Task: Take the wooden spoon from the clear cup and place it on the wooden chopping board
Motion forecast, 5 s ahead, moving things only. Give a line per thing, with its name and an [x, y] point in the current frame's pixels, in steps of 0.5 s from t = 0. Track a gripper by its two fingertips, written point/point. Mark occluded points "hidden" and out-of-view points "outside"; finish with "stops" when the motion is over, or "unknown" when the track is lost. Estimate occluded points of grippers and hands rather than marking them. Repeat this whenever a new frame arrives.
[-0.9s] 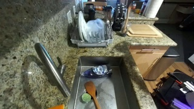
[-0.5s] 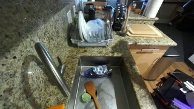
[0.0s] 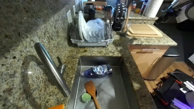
gripper: [163, 21]/[155, 25] [166, 15]/[157, 17] [157, 12]/[149, 11] [151, 7]/[144, 5] [142, 18]/[137, 15] [138, 20]/[132, 17] [135, 21]/[130, 19] [133, 23]/[128, 22] [130, 22]/[125, 20] [130, 22]/[125, 20] [129, 21]/[127, 21]

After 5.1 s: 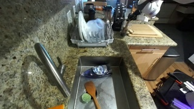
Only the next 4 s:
wooden spoon: [130, 18] [130, 18] [130, 16] [134, 10] [142, 15] [149, 19] [150, 26] [146, 30] [145, 31]
gripper: [129, 21]/[127, 21] [129, 21]/[127, 20] [129, 19]/[127, 19] [133, 10]/[131, 9] [146, 4]/[144, 3] [155, 10]/[153, 9] [148, 32]/[147, 31] [145, 32]/[144, 30] [150, 30]/[145, 26]

